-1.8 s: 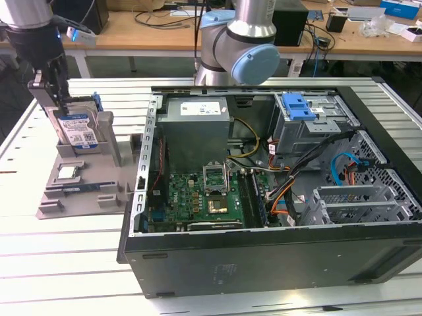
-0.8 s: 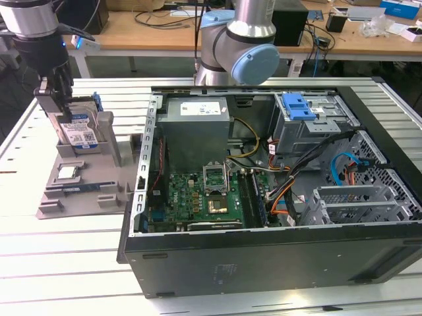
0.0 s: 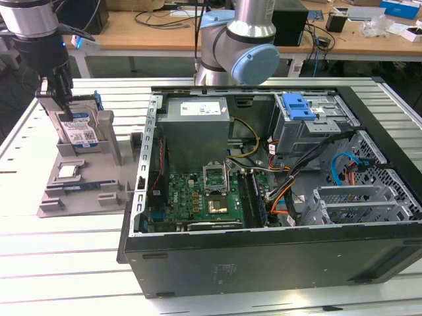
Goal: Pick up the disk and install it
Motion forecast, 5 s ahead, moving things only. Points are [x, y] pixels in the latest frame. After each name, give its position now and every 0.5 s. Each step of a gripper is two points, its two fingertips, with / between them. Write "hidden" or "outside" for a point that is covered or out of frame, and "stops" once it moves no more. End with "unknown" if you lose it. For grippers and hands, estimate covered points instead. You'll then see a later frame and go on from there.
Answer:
hard disk in blue caddy: [78, 124] [78, 124] [78, 124] [78, 124] [76, 119] [74, 115] [72, 110] [69, 103] [66, 95] [63, 87] [59, 78]
gripper: [71, 114]/[69, 122] [72, 114]/[69, 122] [72, 114]/[69, 122] [72, 114]/[69, 122] [69, 109]/[67, 117] [68, 104]/[65, 112] [65, 98]/[62, 106] [62, 90]/[58, 98] [59, 84]/[56, 92] [56, 76]/[52, 83] [51, 66]/[48, 73]

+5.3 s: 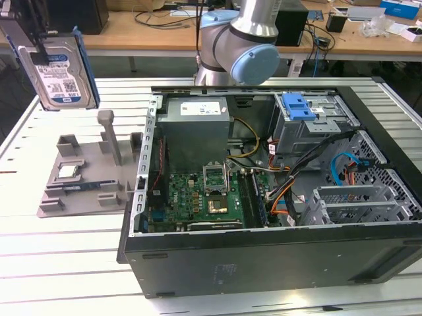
hard disk in blue caddy: [57, 72] [54, 64] [51, 55] [47, 46] [44, 37] [40, 28] [38, 22] [35, 17] [33, 12] [31, 7] [29, 4]
gripper: [49, 60]/[45, 68] [45, 51]/[41, 58] [41, 42]/[37, 49] [38, 33]/[33, 39] [33, 21]/[28, 28] [29, 12]/[24, 18] outside/[16, 2] outside outside outside outside

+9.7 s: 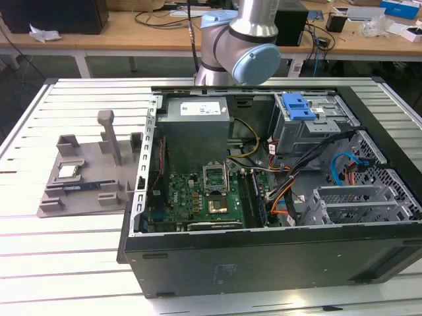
hard disk in blue caddy: hidden hidden hidden hidden hidden hidden hidden hidden [176, 1] [181, 2] [187, 3]

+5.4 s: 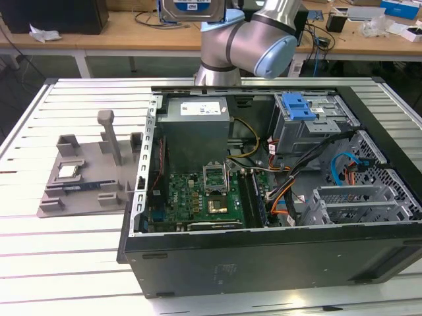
hard disk in blue caddy: [192, 3] [198, 4] [205, 6] [211, 7] [216, 9] [222, 12] [227, 14] [232, 16] [234, 19] [237, 21] [239, 24]
gripper: outside outside outside outside outside outside outside outside [228, 1]/[232, 7] [230, 2]/[233, 8] [232, 4]/[236, 11]

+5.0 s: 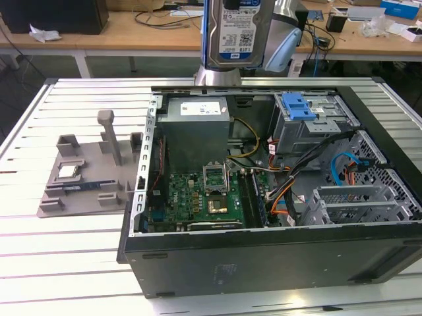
hard disk in blue caddy: [239, 24] [244, 26] [249, 29] [254, 31] [256, 34] [258, 36] [259, 39] [261, 42] [263, 45] [265, 49] [266, 51]
gripper: [232, 4]/[236, 11] [236, 7]/[240, 14] [245, 10]/[250, 17] [247, 12]/[251, 19] [248, 14]/[253, 21] [250, 17]/[255, 24] [251, 19]/[256, 26] [253, 22]/[258, 30] [255, 26]/[260, 34] [257, 30]/[262, 38] [258, 33]/[264, 41]

